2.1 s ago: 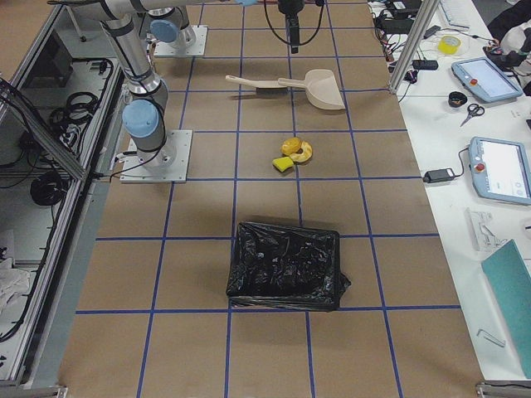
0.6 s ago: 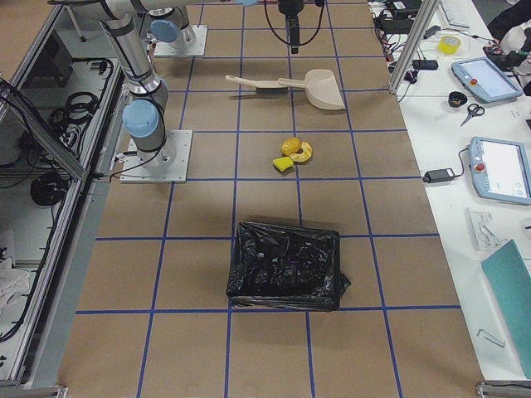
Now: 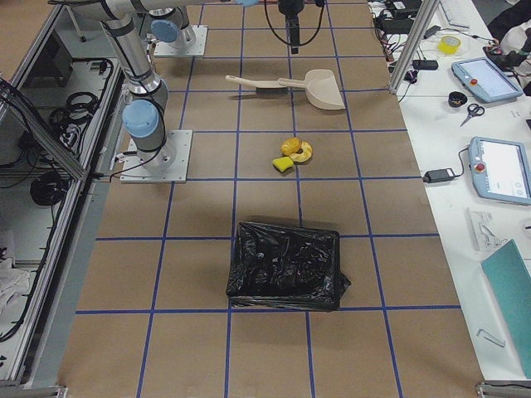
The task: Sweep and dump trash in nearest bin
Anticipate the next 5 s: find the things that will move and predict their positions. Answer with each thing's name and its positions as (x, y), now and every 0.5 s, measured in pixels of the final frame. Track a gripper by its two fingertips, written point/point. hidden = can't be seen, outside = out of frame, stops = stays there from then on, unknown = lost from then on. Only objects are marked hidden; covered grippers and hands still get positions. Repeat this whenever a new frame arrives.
beige hand brush: (261, 85) (261, 85) (261, 85) (261, 85) (261, 85) (261, 85) (262, 88) (262, 88) (262, 79) (262, 71) (262, 62)
robot's left gripper: outside outside/(266, 7) (257, 24)/(256, 35) (243, 50)/(240, 62) (239, 65)/(234, 77) (238, 72)/(233, 85) (238, 76)/(233, 87) (236, 81)/(234, 84) (231, 73)/(230, 77) (231, 59)/(230, 63) (239, 50)/(238, 54)
robot's right gripper: (292, 36)/(295, 53) (292, 36)/(295, 53) (292, 36)/(295, 53) (292, 37)/(294, 54) (301, 56)/(303, 74) (302, 79)/(301, 96) (286, 66)/(287, 81) (283, 73)/(286, 88) (281, 79)/(283, 90) (283, 84)/(284, 86) (283, 85)/(284, 87)

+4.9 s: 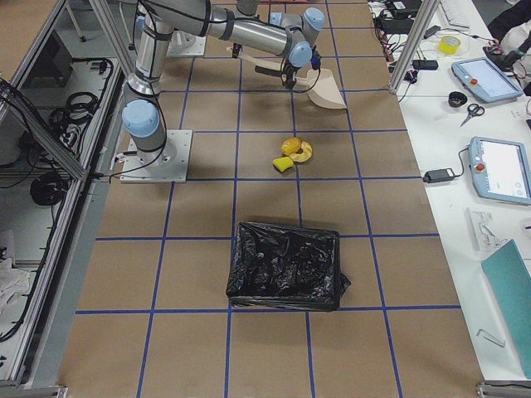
beige hand brush: (261, 65) (264, 56) hidden hidden hidden hidden hidden hidden (303, 48) (304, 75) (301, 94)
beige dustpan: (322, 88) (321, 89) (321, 89) (321, 89) (321, 89) (316, 89) (304, 105) (283, 140) (274, 175) (281, 194) (282, 195)
robot's left gripper: (237, 52)/(236, 56) (239, 44)/(238, 49) (243, 35)/(243, 39) (252, 25)/(252, 29) (259, 23)/(260, 26) (263, 23)/(264, 26) (268, 24)/(269, 28) (271, 32)/(271, 35) (275, 43)/(276, 47) (277, 71)/(277, 75) (270, 95)/(271, 99)
robot's right gripper: (284, 85)/(284, 87) (283, 80)/(285, 91) (284, 80)/(285, 90) (285, 81)/(286, 88) (285, 82)/(286, 87) (285, 81)/(287, 86) (272, 100)/(278, 105) (262, 149)/(271, 154) (273, 188)/(284, 190) (286, 208)/(296, 209) (285, 215)/(295, 215)

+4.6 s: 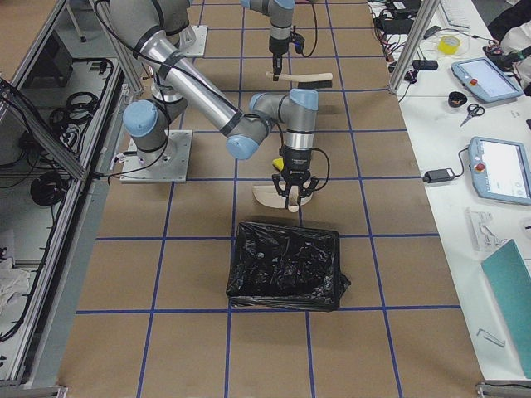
beige hand brush: (304, 80) (301, 97) (297, 115) (294, 124) (292, 126) (291, 129) (288, 138) (276, 152) (265, 166) (265, 154) (280, 129)
curved pale croissant: hidden hidden (303, 153) (303, 153) (303, 153) (303, 153) (303, 156) (301, 168) (299, 181) stops
yellow sponge piece: (283, 163) (283, 163) (283, 163) (283, 163) (283, 163) (283, 164) (283, 166) (280, 177) (278, 188) stops
robot's left gripper: (276, 76)/(277, 79) (269, 99)/(269, 102) (264, 115)/(265, 119) (264, 122)/(265, 126) (263, 121)/(263, 125) (262, 123)/(263, 128) (257, 137)/(258, 141) (241, 157)/(242, 161) (233, 163)/(234, 167) (234, 147)/(235, 151) (253, 124)/(253, 129)
robot's right gripper: (287, 209)/(297, 210) (284, 216)/(294, 217) (279, 216)/(289, 218) stops

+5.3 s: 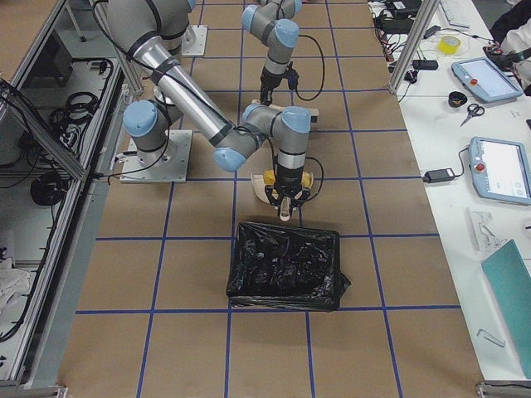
beige hand brush: (290, 114) (288, 91) (285, 69) (279, 61) (269, 68) (262, 74) (261, 76) (260, 78) (259, 79) stops
beige dustpan: (282, 190) (282, 194) (281, 199) (276, 220) (264, 258) (258, 284) (263, 278) (273, 273) (289, 268) (302, 249) (311, 208)
orange bread roll: (275, 176) (273, 178) (271, 181) (270, 182) hidden hidden hidden hidden hidden hidden (270, 250)
curved pale croissant: (301, 180) (303, 184) (306, 188) (302, 209) (292, 248) (287, 273) (296, 264) (302, 258) stops
yellow sponge piece: (280, 187) hidden hidden hidden hidden (258, 286) hidden hidden hidden hidden (263, 273)
robot's left gripper: (262, 102)/(263, 107) (275, 67)/(276, 72) (268, 48)/(268, 52) (250, 50)/(250, 54) (238, 53)/(238, 57) (236, 66)/(235, 69) (236, 67)/(235, 71) (234, 69)/(233, 72) stops
robot's right gripper: (279, 216)/(289, 216) (281, 216)/(291, 217) (277, 226)/(288, 227) (251, 260)/(263, 263) (230, 309)/(243, 313) (227, 332)/(241, 337) (246, 311)/(259, 317) (242, 299)/(255, 306) (254, 290)/(268, 295) (252, 268)/(265, 274) (262, 216)/(272, 223)

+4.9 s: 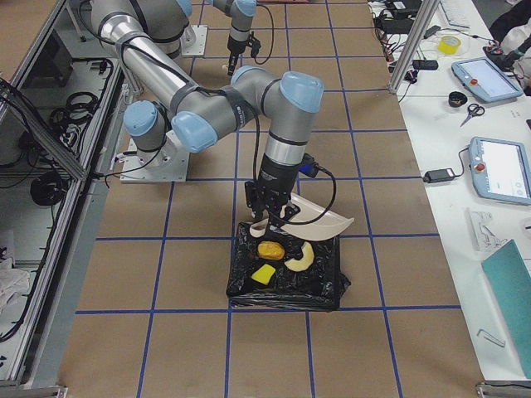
beige dustpan: (309, 219) (319, 181) (329, 142) (336, 111) (332, 102) (329, 94) (324, 87) (317, 83) stops
robot's left gripper: (232, 71)/(231, 75) (231, 72)/(230, 76) (233, 71)/(232, 76) (233, 70)/(232, 75) (245, 57)/(243, 68) (266, 35)/(265, 47) (280, 5)/(280, 18) outside/(282, 2) outside outside outside
robot's right gripper: (257, 230)/(267, 238) (276, 179)/(282, 187) (289, 136)/(293, 143) (292, 95)/(293, 101) (293, 85)/(294, 92) (294, 81)/(295, 87) (282, 74)/(283, 80) (279, 72)/(280, 77) (283, 74)/(284, 79) stops

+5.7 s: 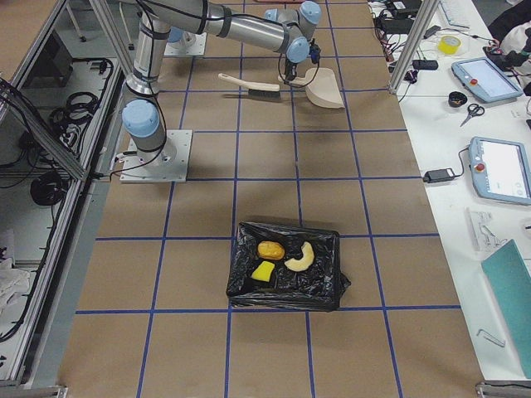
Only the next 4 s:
robot's right gripper: (285, 78)/(286, 83) (287, 72)/(288, 84) (288, 57)/(289, 72) (269, 43)/(271, 59) (261, 43)/(263, 59) (268, 41)/(270, 57) (274, 39)/(276, 56) stops

